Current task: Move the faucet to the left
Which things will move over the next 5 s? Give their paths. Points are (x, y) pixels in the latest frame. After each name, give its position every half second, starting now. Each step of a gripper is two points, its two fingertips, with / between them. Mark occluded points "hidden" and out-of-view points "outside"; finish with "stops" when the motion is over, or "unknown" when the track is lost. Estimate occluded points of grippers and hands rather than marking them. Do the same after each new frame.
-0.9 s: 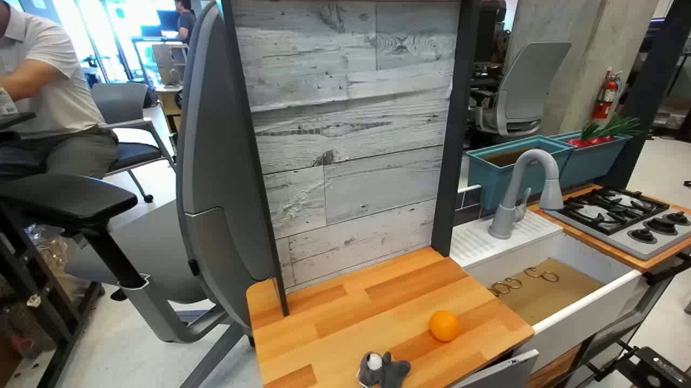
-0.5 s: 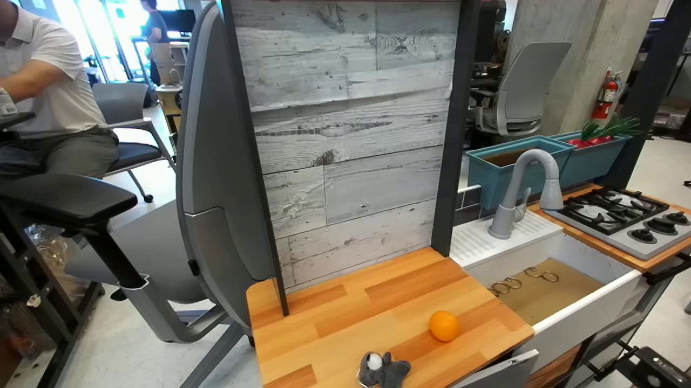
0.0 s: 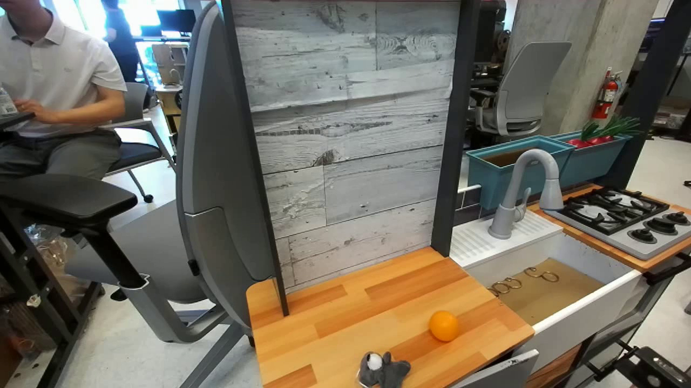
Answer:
grey toy faucet: (525, 192) (525, 192) (525, 192) (525, 192) (525, 192) (525, 192) (525, 192) (524, 192) (520, 193) (509, 193) (500, 192)
gripper: outside outside outside/(677, 115) (636, 146)/(587, 160) (594, 171)/(549, 182) (575, 187)/(532, 195) (568, 195)/(525, 204) (551, 198)/(510, 209) (547, 199)/(508, 210) (518, 199)/(480, 213) (494, 200)/(458, 215)

